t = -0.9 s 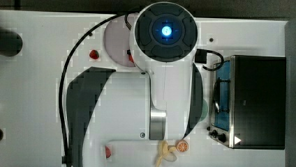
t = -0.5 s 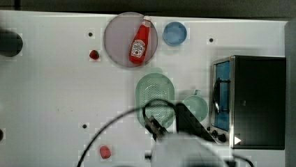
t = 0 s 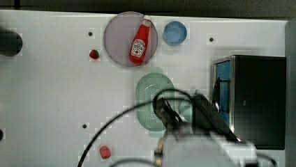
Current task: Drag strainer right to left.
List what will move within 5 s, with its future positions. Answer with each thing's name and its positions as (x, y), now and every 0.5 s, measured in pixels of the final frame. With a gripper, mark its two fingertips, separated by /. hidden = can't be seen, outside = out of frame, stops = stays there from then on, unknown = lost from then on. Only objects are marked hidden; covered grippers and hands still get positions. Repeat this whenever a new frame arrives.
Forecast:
green oval strainer: (155, 102) (155, 102) (155, 102) (155, 102) (152, 103) (147, 100) (136, 102) (118, 99) (107, 100) (92, 100) (79, 99)
gripper: (186, 134)/(163, 105) (160, 111)/(148, 90) (156, 109)/(151, 90) (152, 106)/(150, 87) (146, 114)/(144, 96) (136, 109)/(134, 90) (123, 110)/(122, 92) (106, 107)/(105, 89) (95, 110)/(93, 91) (80, 111)/(80, 92) (66, 107)/(65, 89)

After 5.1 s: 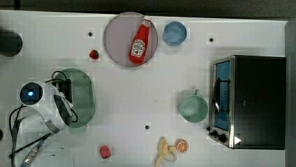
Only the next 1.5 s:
green oval strainer: (75, 98) (70, 99) (65, 99) (64, 100)
gripper: (65, 108)/(64, 90) (59, 109)/(58, 90) (52, 111)/(52, 92) (61, 112)/(57, 93)

